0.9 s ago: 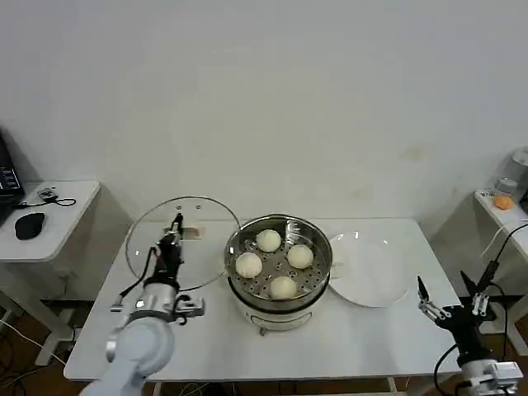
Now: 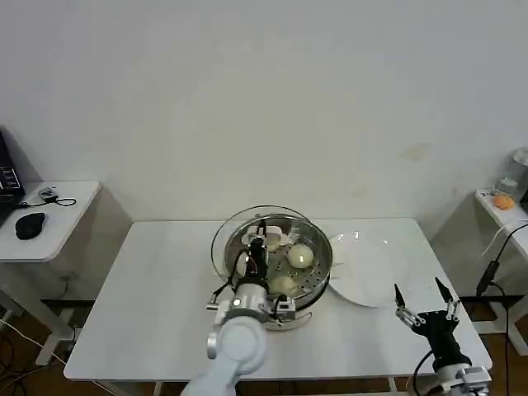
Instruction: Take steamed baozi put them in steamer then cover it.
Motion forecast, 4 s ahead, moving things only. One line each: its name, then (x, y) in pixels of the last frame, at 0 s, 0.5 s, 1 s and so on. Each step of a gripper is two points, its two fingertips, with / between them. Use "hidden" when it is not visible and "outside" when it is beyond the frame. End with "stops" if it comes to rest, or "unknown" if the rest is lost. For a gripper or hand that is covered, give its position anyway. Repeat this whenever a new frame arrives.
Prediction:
glass lid with cream handle: (265, 248) (278, 252) (278, 256) stops
robot's left gripper: (267, 224)/(267, 224) (284, 227)/(284, 227) (283, 230)/(283, 230) (285, 221)/(285, 242) (284, 223)/(285, 243) (275, 226)/(279, 247) (217, 233)/(243, 250) (130, 276)/(165, 278) (114, 300)/(149, 298)
robot's right gripper: (400, 280)/(435, 275) (396, 284)/(431, 279) (394, 287)/(428, 282) (391, 288)/(424, 283) (387, 289)/(420, 284) (386, 292)/(419, 287) (384, 299)/(416, 294) (373, 312)/(405, 305) (362, 321)/(393, 313)

